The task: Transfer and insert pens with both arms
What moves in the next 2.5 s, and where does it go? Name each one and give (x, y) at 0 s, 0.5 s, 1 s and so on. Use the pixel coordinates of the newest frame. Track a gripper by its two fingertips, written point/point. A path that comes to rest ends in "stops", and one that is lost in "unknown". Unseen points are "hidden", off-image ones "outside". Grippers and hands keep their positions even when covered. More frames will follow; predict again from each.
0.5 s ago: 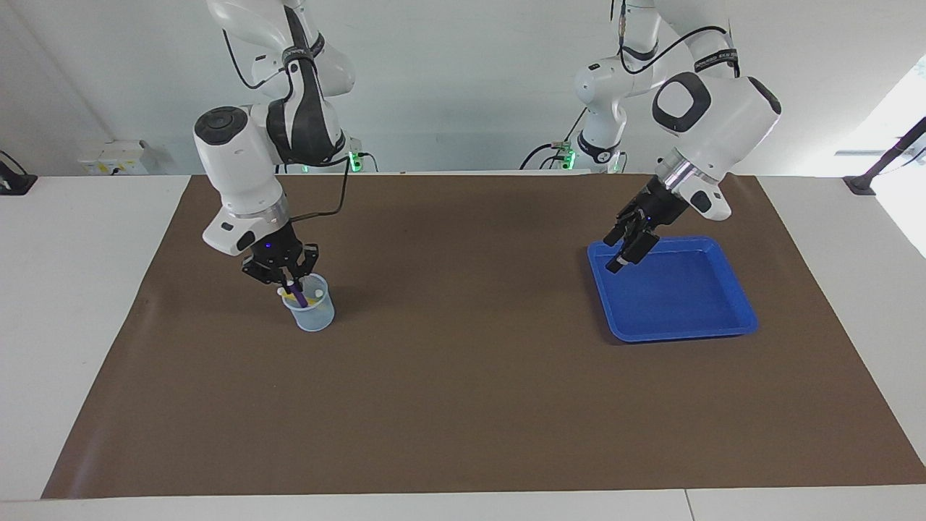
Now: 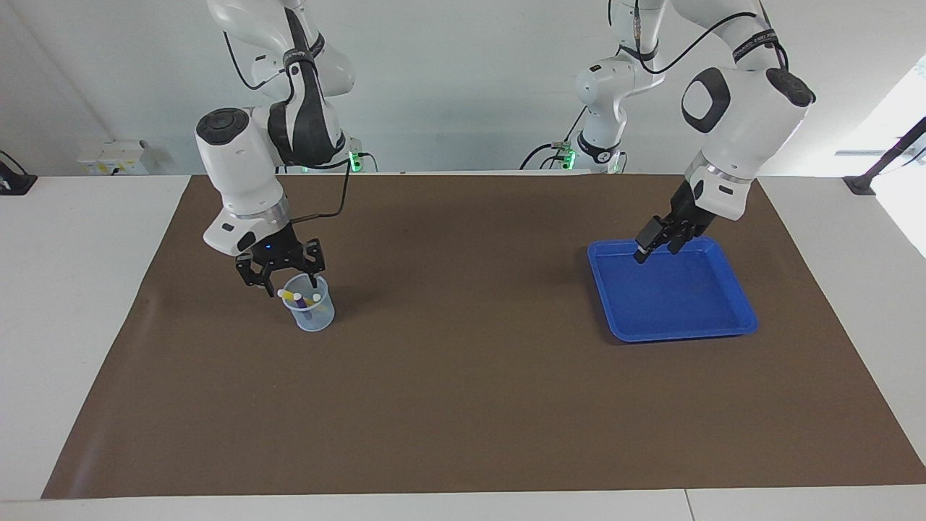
robot's left gripper: (641, 260)/(671, 252) (681, 234)/(723, 225) (684, 197)/(731, 195) (684, 194)/(733, 194) (690, 192)/(740, 192) (693, 193)/(743, 192)
robot's right gripper: (275, 294)/(313, 286) (252, 283)/(301, 275) (223, 237)/(278, 232) (216, 204)/(271, 200) stops

